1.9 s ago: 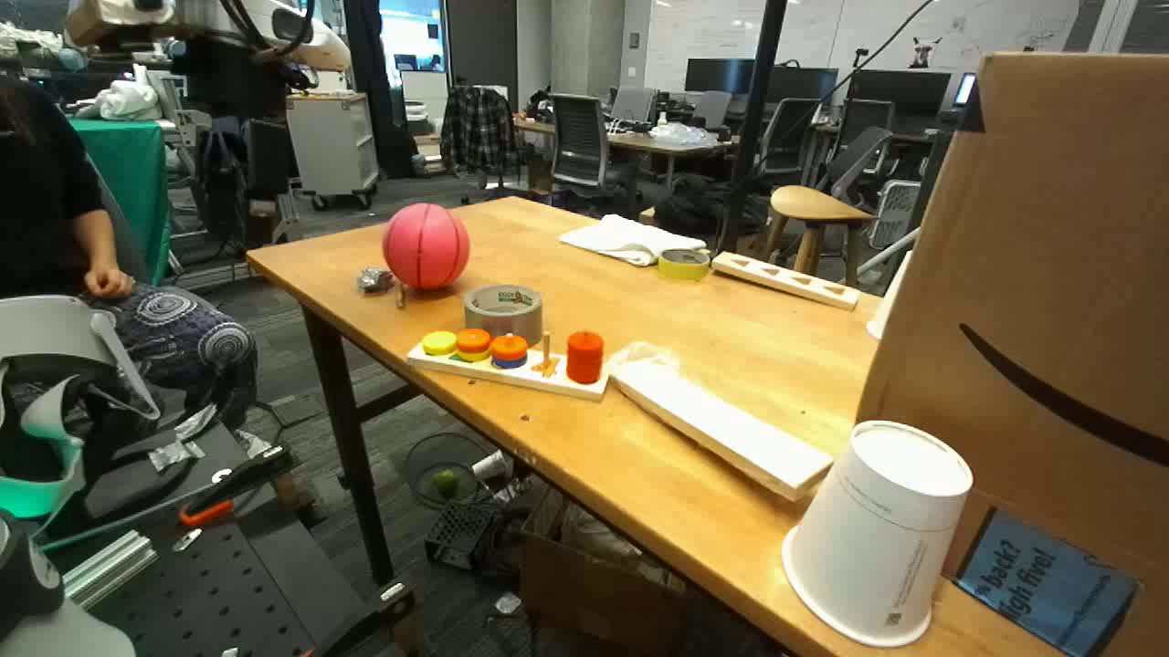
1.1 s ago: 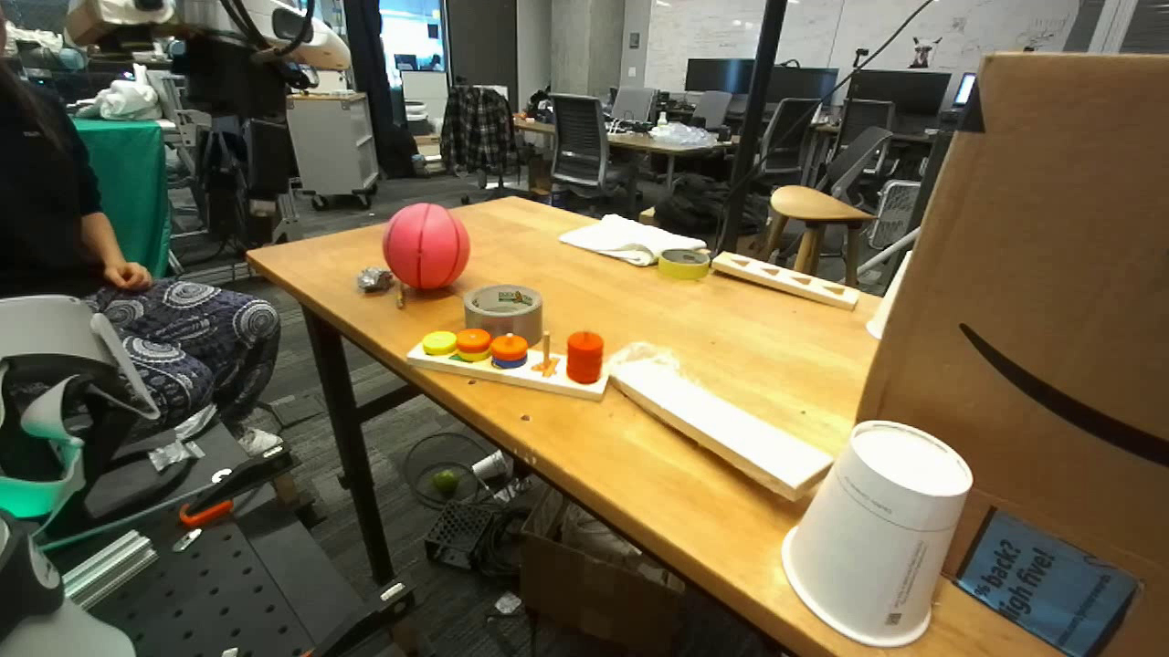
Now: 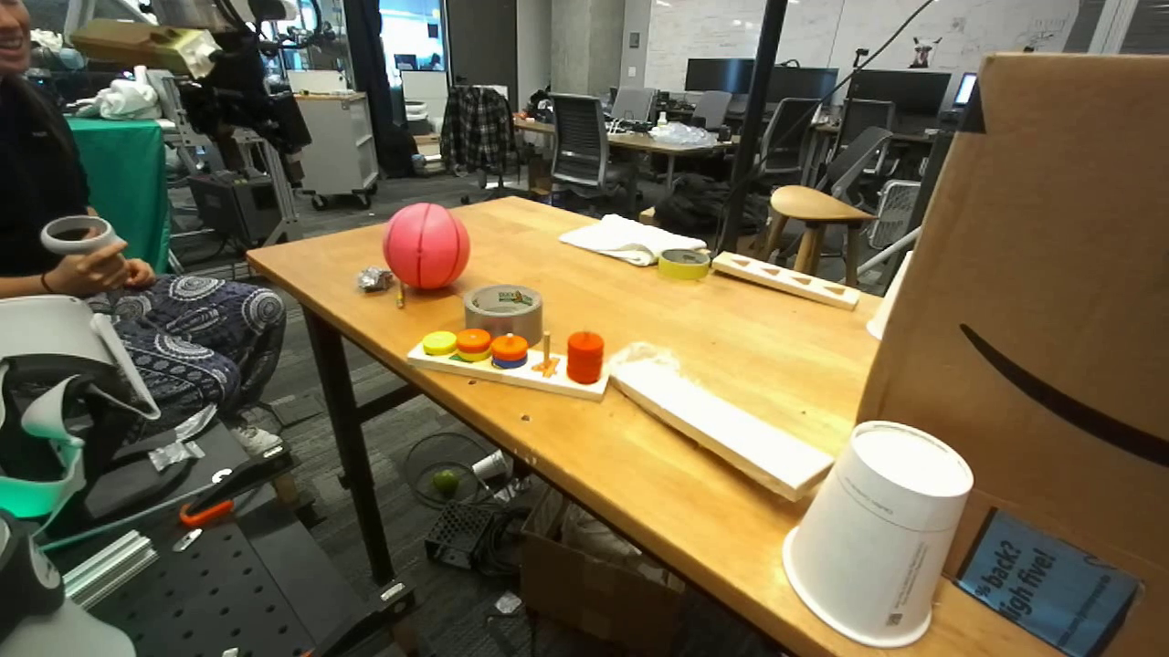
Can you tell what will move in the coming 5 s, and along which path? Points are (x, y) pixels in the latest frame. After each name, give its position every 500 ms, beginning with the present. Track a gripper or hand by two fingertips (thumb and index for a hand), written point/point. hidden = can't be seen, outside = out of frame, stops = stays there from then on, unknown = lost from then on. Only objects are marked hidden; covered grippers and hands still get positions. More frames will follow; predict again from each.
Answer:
pink basketball: (426, 246) (426, 246) (426, 246) (452, 254) (514, 259) (560, 251) (609, 232) (591, 238) (578, 244) (591, 242) (616, 233)
hand on the left: (91, 237)/(124, 246) (112, 269)/(142, 282) (95, 285)/(128, 301) (43, 255)/(84, 264) (24, 218)/(63, 224) (49, 246)/(84, 255) (77, 248)/(110, 257) (96, 266)/(129, 275) (134, 283)/(166, 291) (167, 306)/(199, 315) (193, 326)/(226, 336)
gripper: (295, 178)/(240, 168) (323, 204)/(264, 194) (343, 243)/(285, 229) (407, 254)/(348, 248) (490, 183)/(433, 199) (465, 173)/(415, 190) (404, 196)/(356, 193) (405, 196)/(356, 189) (422, 201)/(374, 190) (466, 192)/(419, 182) (500, 205)/(455, 196)

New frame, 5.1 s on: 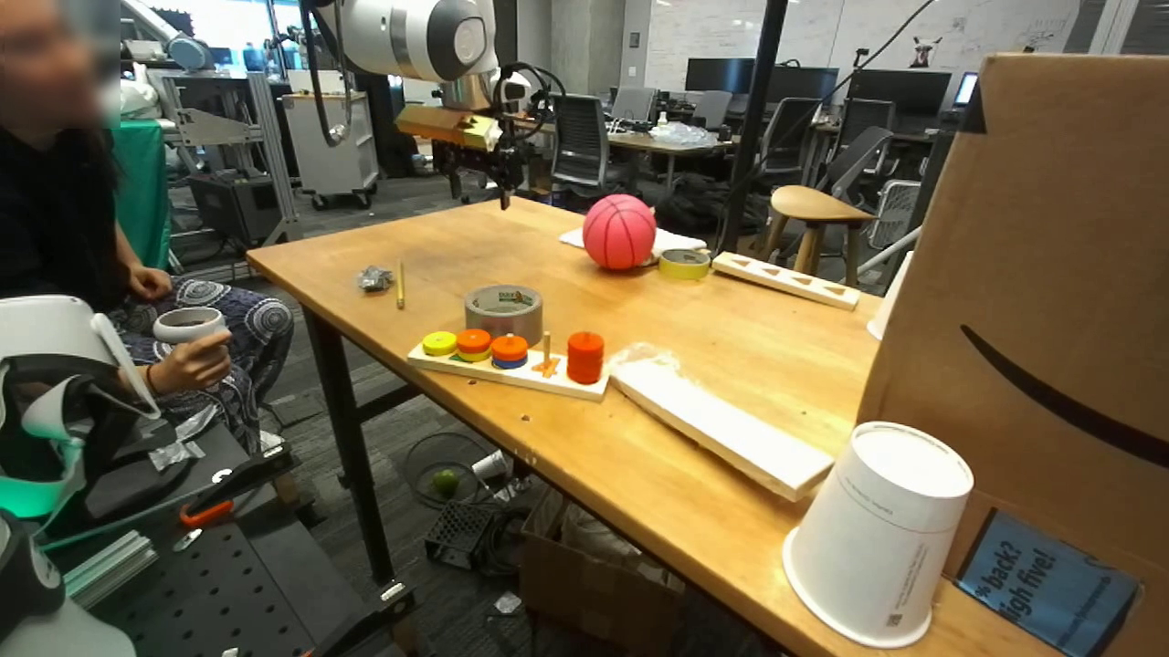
pink basketball: (619, 232) (599, 239) (634, 239) (659, 258) (627, 292) (590, 286) (580, 271) (576, 272) (585, 281) (607, 293) (625, 295)
hand on the left: (197, 328)/(230, 338) (185, 351)/(218, 363) outside outside outside outside (57, 235)/(93, 243) (99, 272)/(133, 281) outside outside outside
gripper: (504, 207)/(459, 197) (530, 210)/(486, 202) (572, 234)/(529, 227) (651, 197)/(603, 206) (601, 129)/(563, 169) (451, 132)/(422, 171) (433, 155)/(395, 176) (443, 191)/(398, 200) (510, 242)/(462, 240) (585, 271)/(533, 269) (590, 143)/(539, 175)

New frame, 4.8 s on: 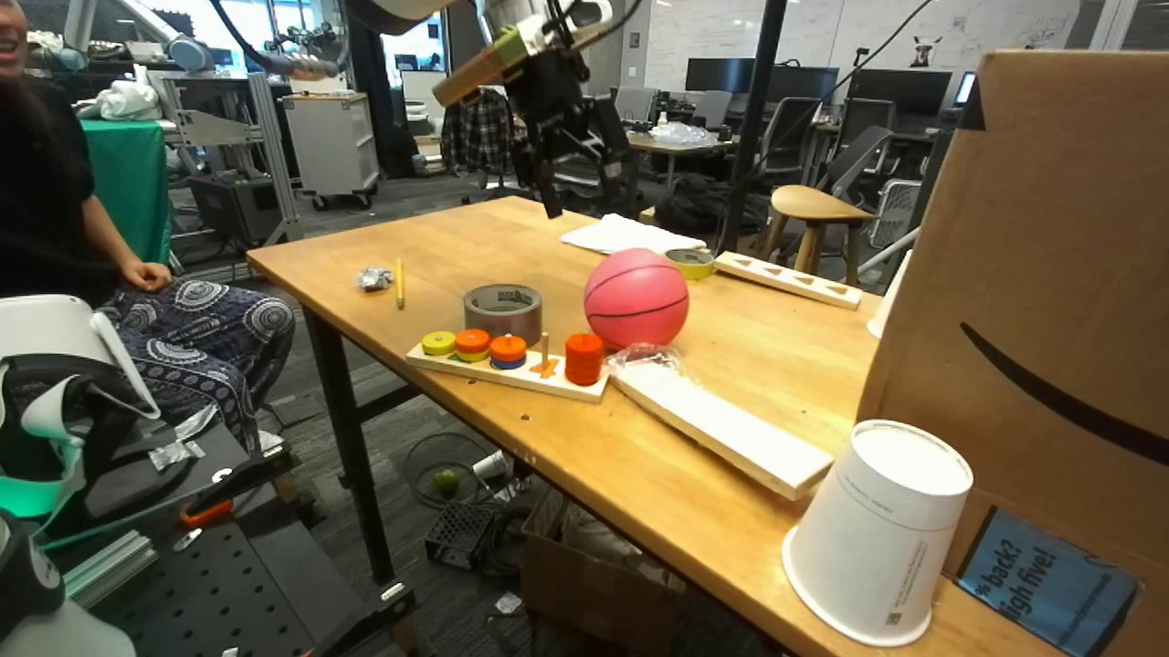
pink basketball: (636, 301) (608, 285) (583, 272) (579, 274) (590, 282) (606, 293) (637, 305) (679, 308) (654, 300) (604, 285) (551, 267)
hand on the left: outside outside (35, 248)/(68, 258) (45, 266)/(79, 276) (33, 290)/(68, 301) outside outside outside (0, 212)/(5, 226) (39, 239)/(56, 253) (83, 271)/(114, 284)
gripper: (613, 201)/(558, 218) (530, 118)/(484, 154) (448, 169)/(404, 180) (417, 215)/(371, 213) (439, 238)/(390, 235) (496, 274)/(446, 267) (590, 288)/(535, 277) (603, 194)/(539, 204) (501, 177)/(443, 190) (447, 191)/(391, 196) (433, 215)/(379, 212)

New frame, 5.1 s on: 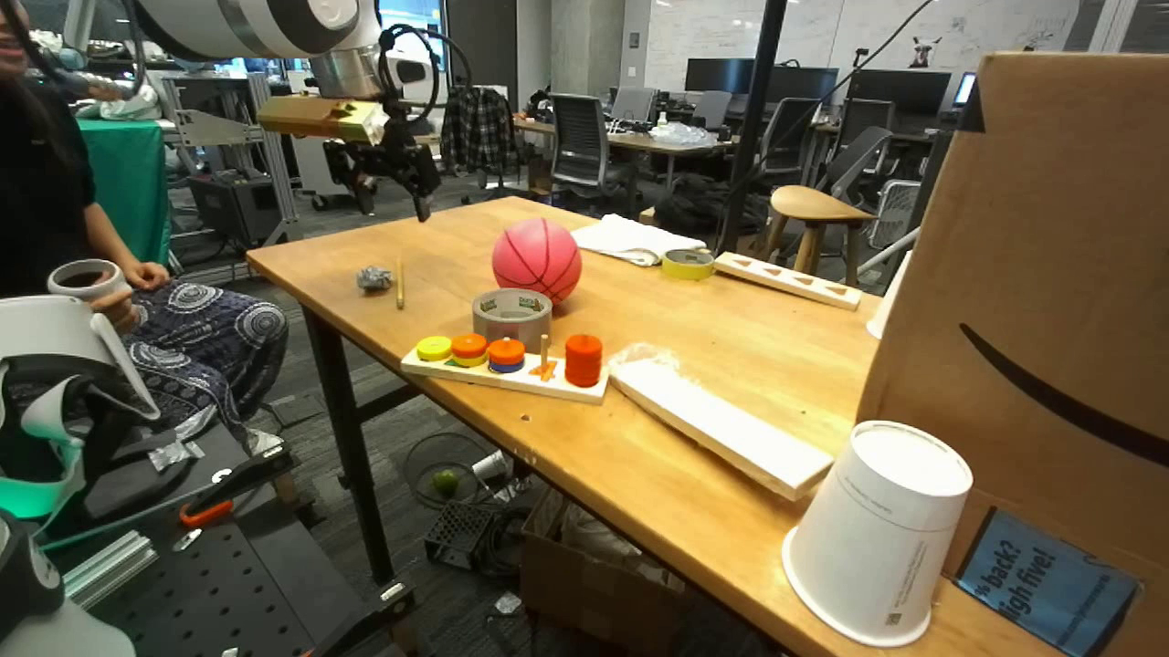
pink basketball: (537, 263) (548, 265) (570, 270) (609, 284) (642, 295) (641, 297) (605, 281) stops
hand on the left: (95, 279)/(130, 292) (91, 301)/(124, 318) outside outside outside (5, 184)/(29, 193) (38, 200)/(72, 209) (75, 224)/(115, 233) (69, 250)/(113, 259) outside outside
gripper: (423, 218)/(370, 212) (404, 234)/(353, 222) (435, 254)/(386, 239) (516, 285)/(466, 270) (617, 210)/(556, 216) (551, 125)/(490, 152) (464, 135)/(408, 156) (435, 150)/(380, 169) (447, 172)/(391, 188) (512, 197)/(450, 216) (540, 226)/(477, 243)

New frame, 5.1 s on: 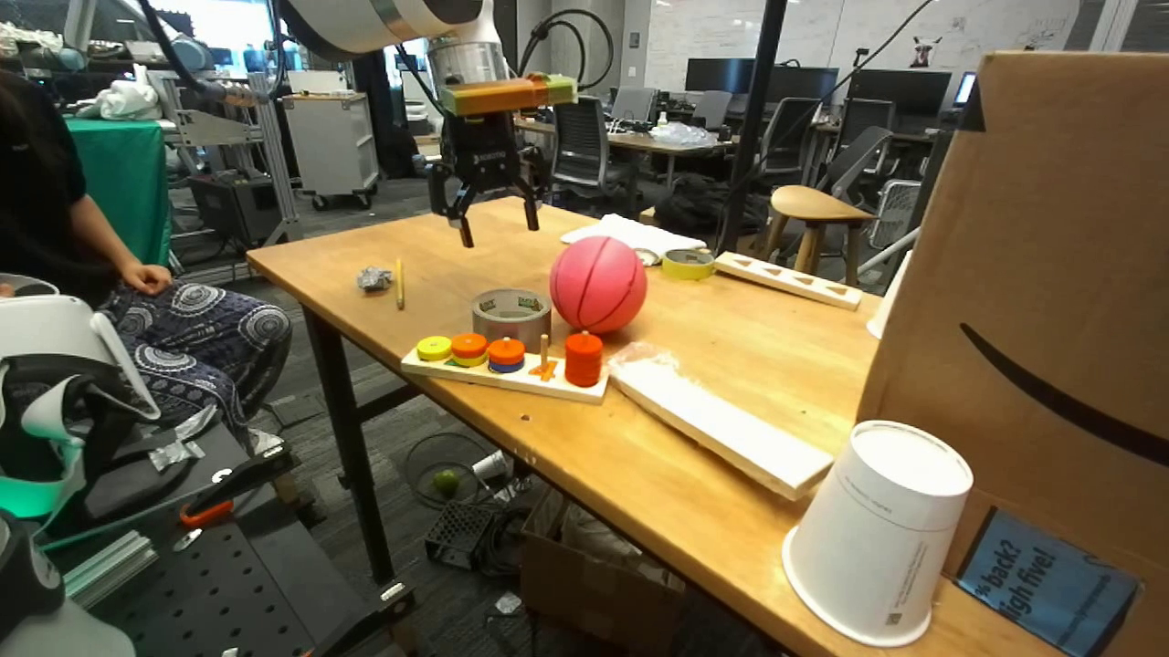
pink basketball: (597, 285) (595, 285) (593, 285) (594, 286) (620, 302) (588, 280) (563, 264) (537, 247) (463, 259) (418, 271) (439, 270)
hand on the left: outside outside outside outside outside outside outside (58, 214)/(108, 214) (95, 238)/(140, 239) (118, 258)/(160, 261) (106, 263)/(149, 268)
gripper: (532, 230)/(472, 247) (514, 241)/(462, 258) (522, 252)/(472, 267) (556, 266)/(510, 280) (632, 273)/(581, 289) (638, 172)/(562, 207) (502, 112)/(421, 160) (403, 118)/(340, 159) (388, 144)/(332, 178) (402, 167)/(350, 195) (419, 190)/(370, 214)

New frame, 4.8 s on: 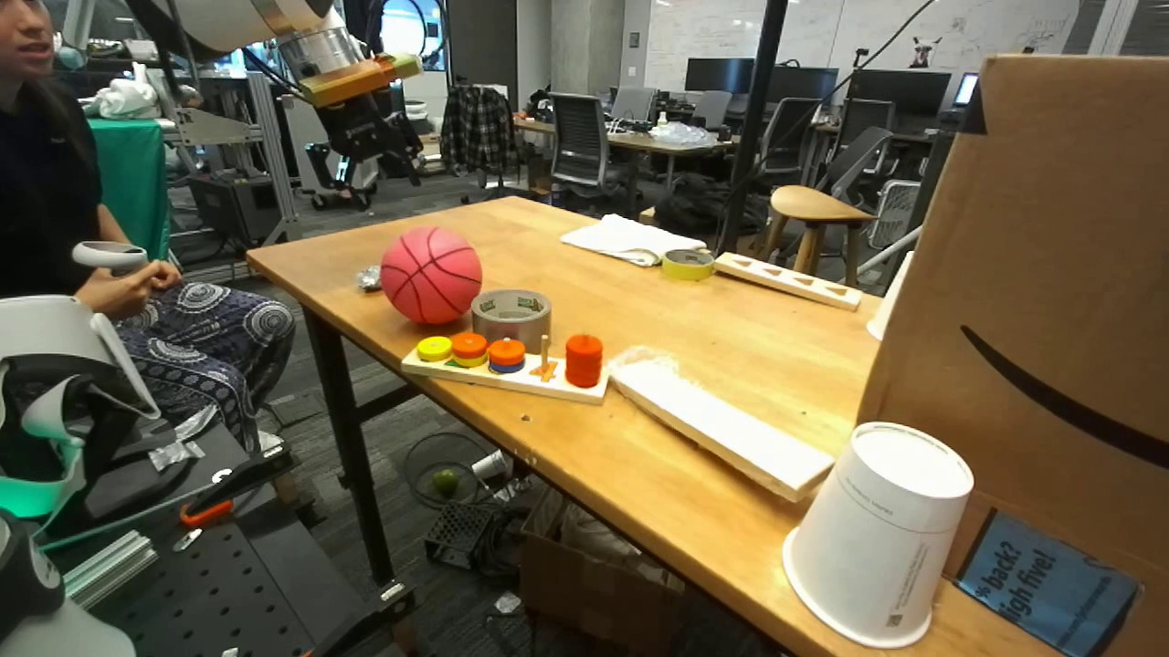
pink basketball: (431, 276) (450, 262) (474, 254) (486, 258) (495, 263) (521, 263) (522, 263) (528, 263) (545, 264) (584, 271) (600, 279)
hand on the left: (113, 263)/(155, 266) (95, 264)/(140, 271) (97, 278)/(141, 289) (111, 306)/(147, 320) (105, 316)/(140, 331) (101, 307)/(141, 324) (101, 311)/(143, 328) (119, 347)/(158, 366) (132, 374)/(170, 394) outside (38, 239)/(79, 259)
gripper: (414, 184)/(364, 208) (426, 198)/(375, 221) (439, 209)/(388, 230) (441, 228)/(393, 246) (492, 253)/(445, 268) (518, 237)/(474, 252) (518, 232)/(474, 248) (524, 224)/(480, 241) (563, 234)/(519, 251) (661, 204)/(618, 235) (646, 158)/(595, 207)

